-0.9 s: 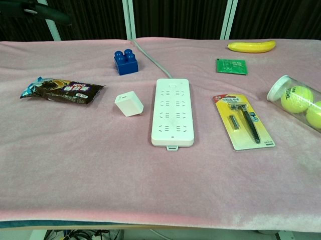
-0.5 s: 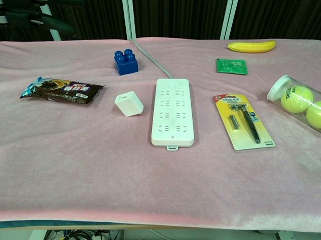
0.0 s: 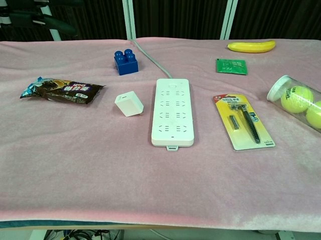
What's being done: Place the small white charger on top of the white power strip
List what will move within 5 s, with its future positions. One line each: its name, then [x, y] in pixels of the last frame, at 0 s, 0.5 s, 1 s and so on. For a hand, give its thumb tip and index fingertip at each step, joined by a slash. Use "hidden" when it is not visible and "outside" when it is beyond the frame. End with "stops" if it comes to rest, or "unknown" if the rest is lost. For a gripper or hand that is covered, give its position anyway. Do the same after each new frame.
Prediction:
small white charger: [129, 104] [129, 104] [129, 104] [129, 104] [129, 104] [129, 104] [129, 104] [129, 104] [130, 98] [135, 86] [144, 80]
five-fingered robot hand: [0, 46]/[77, 34] [33, 48]/[75, 42] [70, 73]/[93, 56] [101, 91]/[110, 70] [115, 99]/[119, 82] [120, 106]/[122, 92] [126, 108]/[126, 95] [131, 109]/[129, 94] [132, 103]/[128, 88] [136, 90]/[134, 76] [146, 85]/[147, 70]

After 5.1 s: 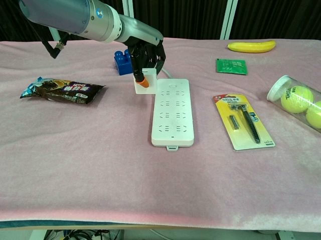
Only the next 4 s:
small white charger: [145, 81] [150, 86] [160, 88] [163, 92] [164, 94] stops
five-fingered robot hand: [147, 86]/[149, 71] [152, 91]/[154, 76] [162, 93]/[164, 78] [165, 98]/[167, 82] [166, 101]/[167, 85] [168, 105]/[170, 87] [171, 106]/[178, 85] [157, 92]/[183, 58] [104, 63]/[135, 22]

